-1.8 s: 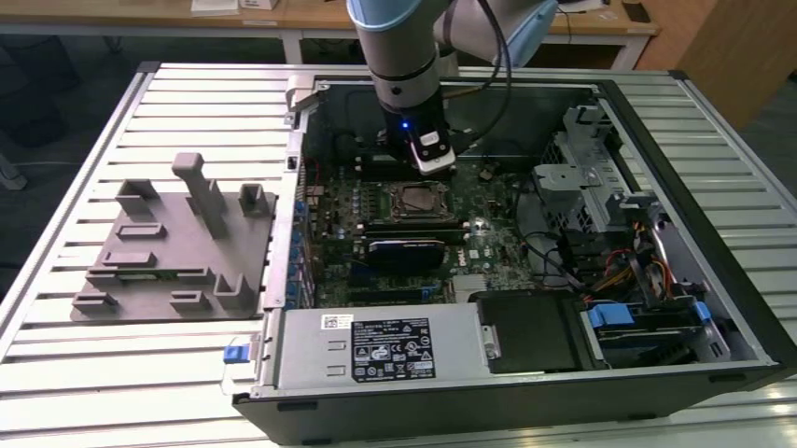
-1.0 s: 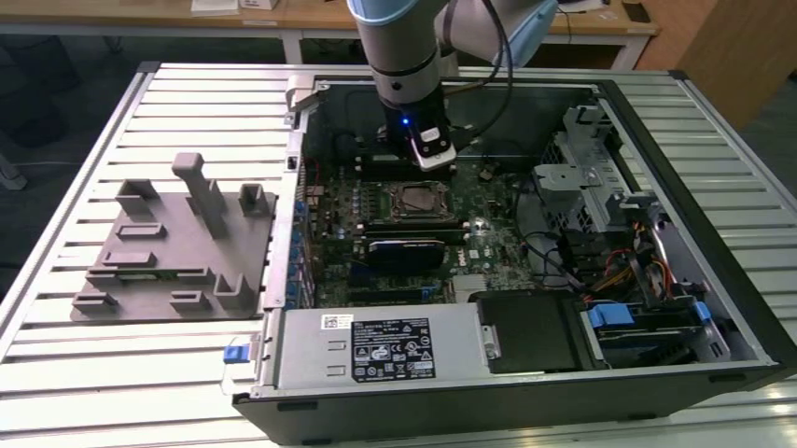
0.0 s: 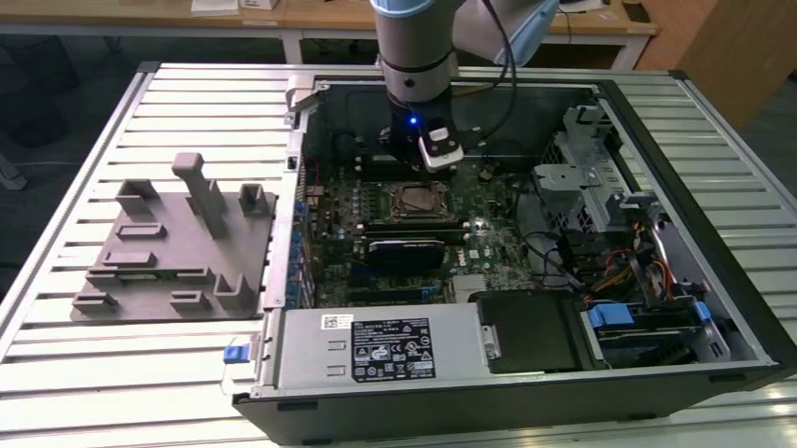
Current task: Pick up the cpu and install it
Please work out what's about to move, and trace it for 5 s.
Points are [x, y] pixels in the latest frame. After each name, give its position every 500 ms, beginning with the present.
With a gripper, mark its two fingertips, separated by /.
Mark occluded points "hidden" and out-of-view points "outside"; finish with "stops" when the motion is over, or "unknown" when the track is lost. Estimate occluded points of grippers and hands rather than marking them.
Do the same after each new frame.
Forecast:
gripper: [427, 179]/[427, 179] [428, 180]/[427, 180] [425, 183]/[425, 183] [425, 183]/[425, 183] [426, 180]/[425, 180] [426, 180]/[425, 180] [426, 183]/[426, 183] [426, 188]/[426, 188] [424, 193]/[424, 193] stops

